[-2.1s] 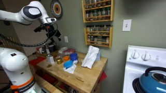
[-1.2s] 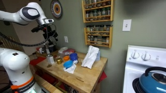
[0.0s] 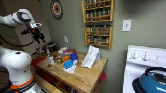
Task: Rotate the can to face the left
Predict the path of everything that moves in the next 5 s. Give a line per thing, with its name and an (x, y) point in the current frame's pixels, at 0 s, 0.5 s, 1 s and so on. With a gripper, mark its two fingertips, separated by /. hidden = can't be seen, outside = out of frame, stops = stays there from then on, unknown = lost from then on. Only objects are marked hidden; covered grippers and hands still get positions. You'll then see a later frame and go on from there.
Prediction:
gripper: (45, 43)/(41, 44) (42, 45)/(40, 45) (42, 48)/(43, 46) (43, 50)/(46, 47) (44, 50)/(47, 47) (45, 51)/(50, 49) (47, 54)/(52, 51) (47, 56)/(52, 53) (47, 57)/(52, 54) (47, 58)/(52, 55) (48, 58)/(52, 56)

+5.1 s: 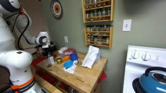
silver rectangular tin can: (51, 59) (51, 59) (51, 58) (50, 54) (49, 51) (47, 52) (46, 52) (46, 52) (46, 53) (47, 54) (48, 56)
gripper: (48, 58)/(52, 56) (48, 58)/(52, 56) (48, 57)/(52, 55) (47, 53)/(51, 51) (47, 51)/(51, 49) (45, 50)/(48, 49) (45, 51)/(46, 49) (45, 51)/(45, 50) (46, 51)/(44, 50) (47, 53)/(45, 52) (49, 55)/(46, 54)

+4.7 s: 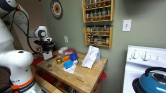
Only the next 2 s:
silver rectangular tin can: (47, 55) (49, 57) (50, 58) stops
gripper: (48, 54)/(46, 52) (50, 55)/(47, 54) (51, 56)/(48, 56) (51, 57)/(48, 57) (51, 56)/(48, 55)

